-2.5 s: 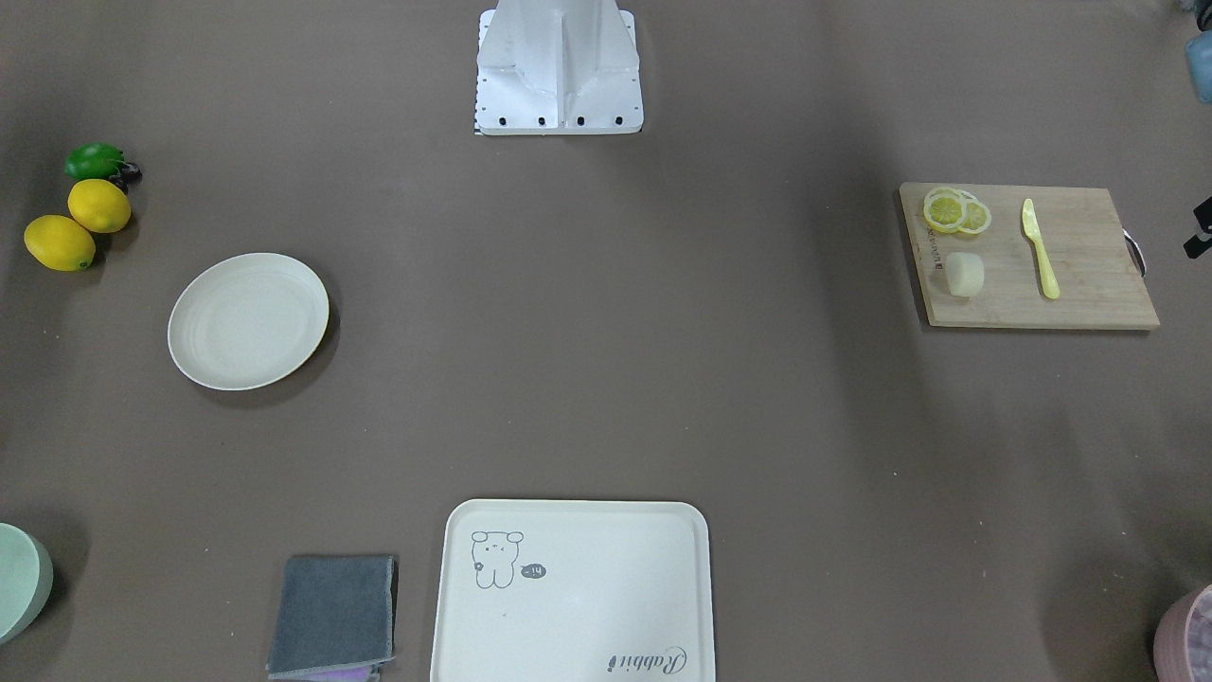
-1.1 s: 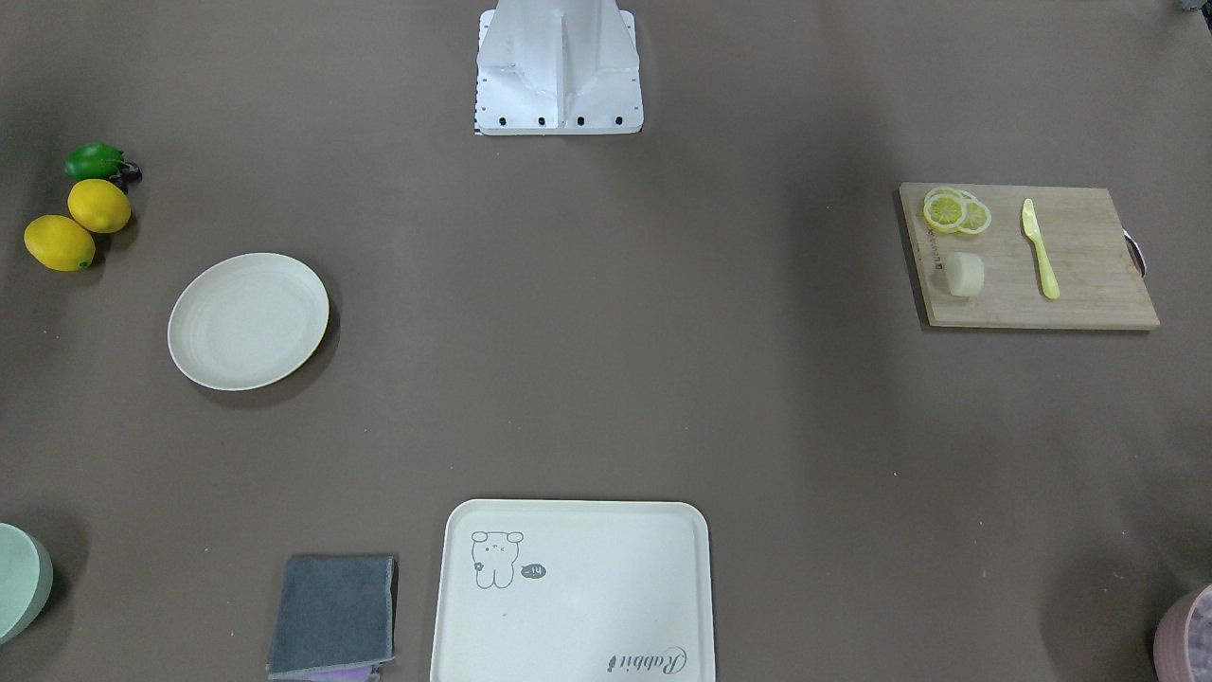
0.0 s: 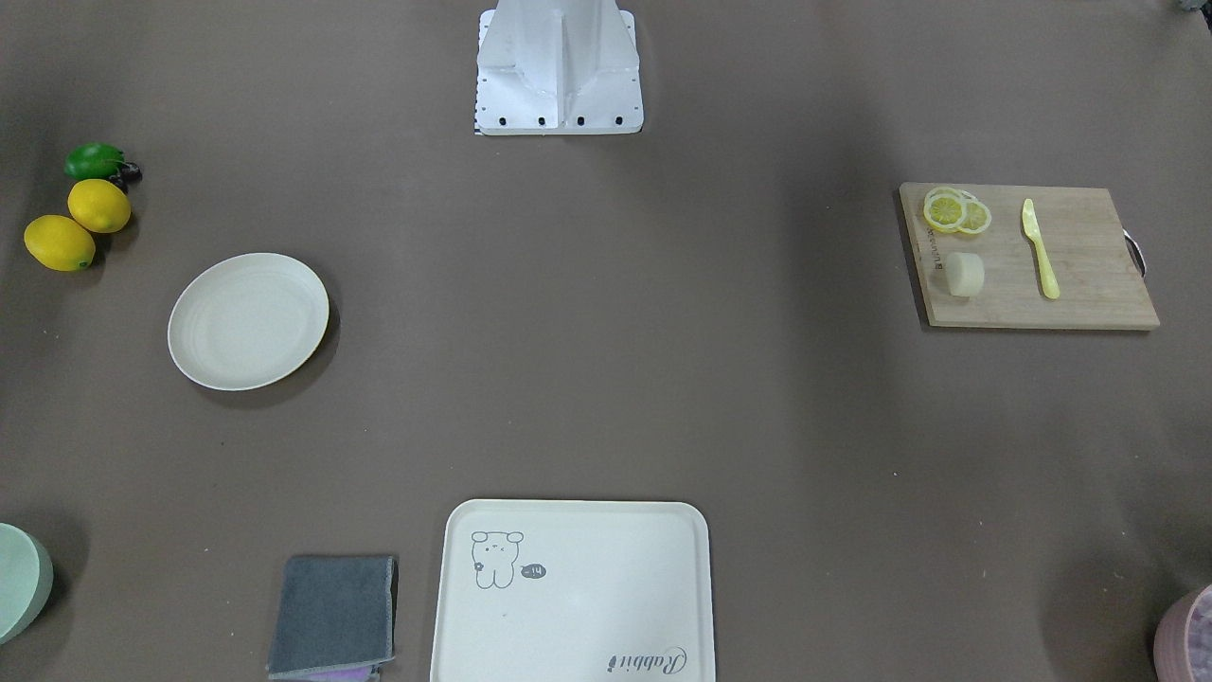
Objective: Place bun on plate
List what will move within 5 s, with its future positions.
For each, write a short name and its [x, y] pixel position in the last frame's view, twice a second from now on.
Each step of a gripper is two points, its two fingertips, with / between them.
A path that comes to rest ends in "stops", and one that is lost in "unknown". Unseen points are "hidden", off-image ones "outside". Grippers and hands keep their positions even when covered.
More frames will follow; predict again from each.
round white plate: [248, 322] [248, 322] [248, 322] [248, 322] [248, 322] [248, 322] [248, 325] [248, 328] [274, 330] [338, 332] [420, 320]
robot's left gripper: outside outside outside outside outside outside outside outside outside outside/[1191, 231] [1099, 269]/[1038, 268]
robot's right gripper: outside outside outside [6, 292]/outside [132, 304]/[68, 314] [187, 325]/[127, 331] [202, 332]/[151, 338] [190, 337]/[179, 338] [205, 336]/[199, 337] [256, 336]/[253, 336] [355, 313]/[352, 314]

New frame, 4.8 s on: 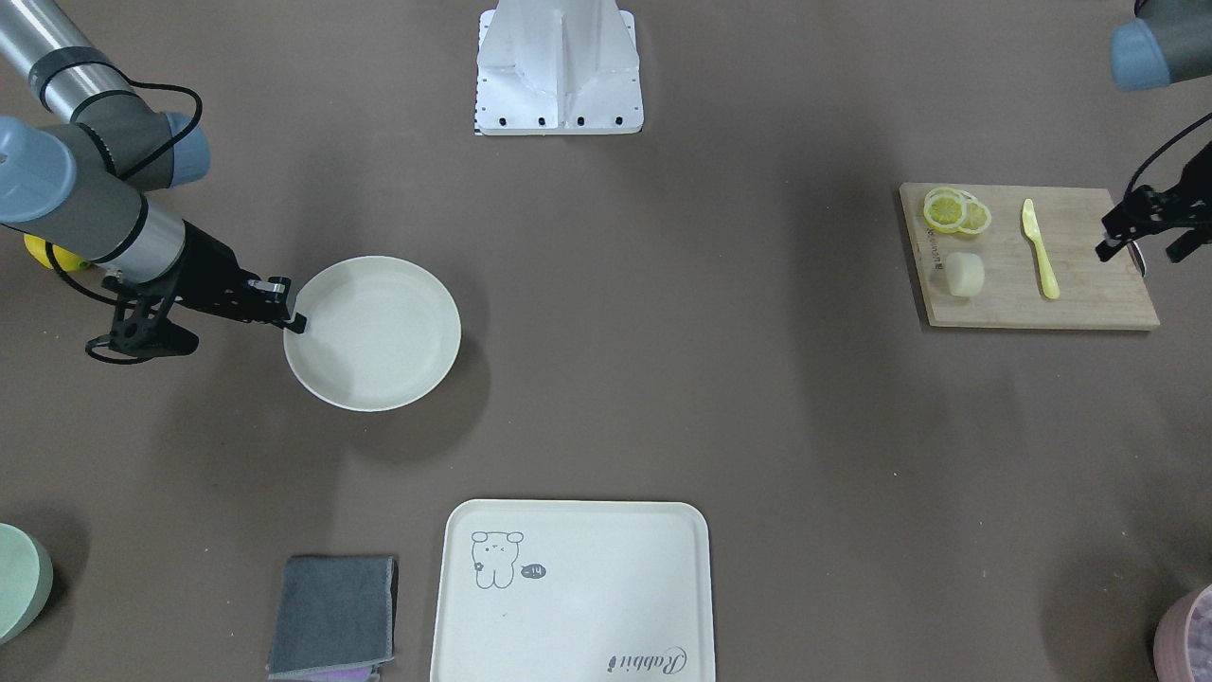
round white plate: [373, 333] [479, 303] [512, 296] [535, 293] [544, 293] stops
small pale bun: [964, 275] [964, 275] [964, 275] [964, 275] [964, 274] [964, 273] [945, 274] [900, 276] [783, 282] [666, 287] [567, 293]
robot's left gripper: [1167, 257]/[1101, 256] [1047, 278]/[986, 277] [996, 282]/[941, 282] [978, 284]/[935, 284] [980, 281]/[944, 282] [970, 278]/[957, 278] [955, 275]/[950, 275] [887, 296]/[882, 296] [732, 296]/[726, 297] [612, 287]/[606, 287] [568, 294]/[560, 296]
robot's right gripper: [307, 327]/[304, 327] [414, 300]/[411, 300] [467, 288]/[463, 288] [480, 288]/[477, 288] [483, 290]/[480, 290] [486, 290]/[480, 290] [508, 287]/[467, 290] [477, 299]/[420, 301] [362, 337]/[303, 343] [260, 361]/[198, 368] [192, 361]/[128, 370]

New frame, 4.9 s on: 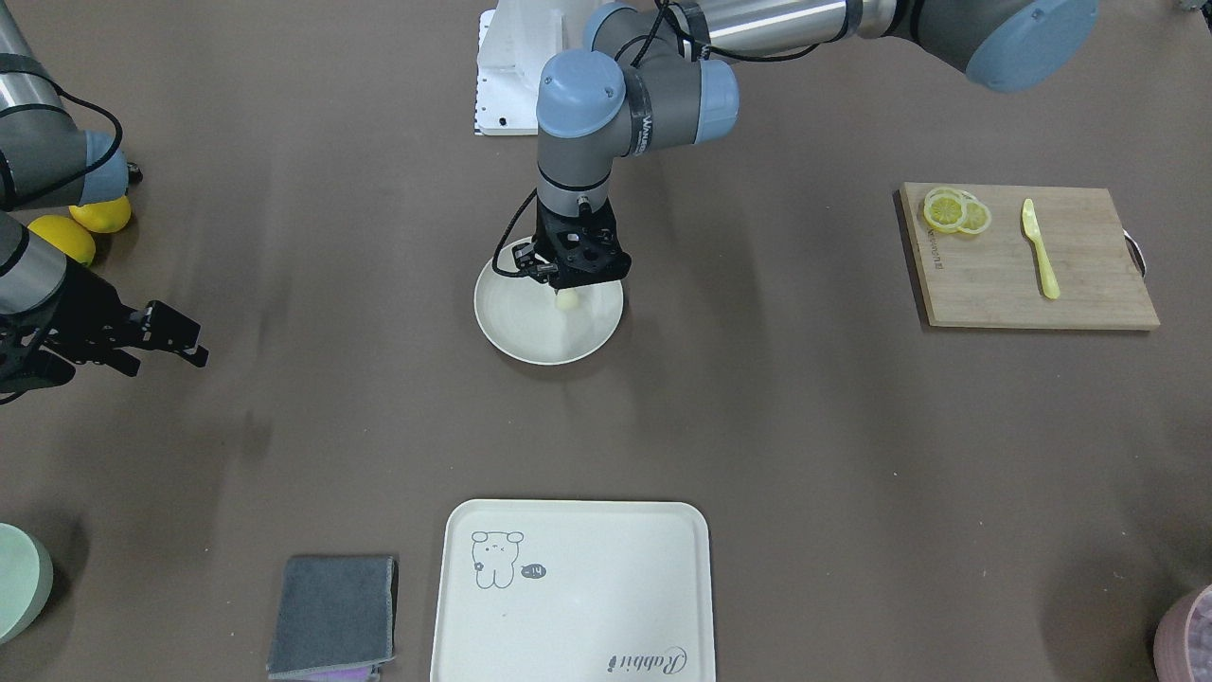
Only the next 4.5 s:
small pale bun: [568, 292] [560, 297] [549, 299] stops
robot's left gripper: [570, 292]/[562, 294] [571, 294]/[546, 298] [585, 287]/[527, 295] [612, 287]/[551, 294] [829, 285]/[752, 285] [1203, 302]/[1112, 288] outside outside stops
robot's right gripper: [204, 361]/[140, 370] [158, 361]/[91, 370] [137, 364]/[70, 374] [109, 367]/[41, 376] outside outside outside stops

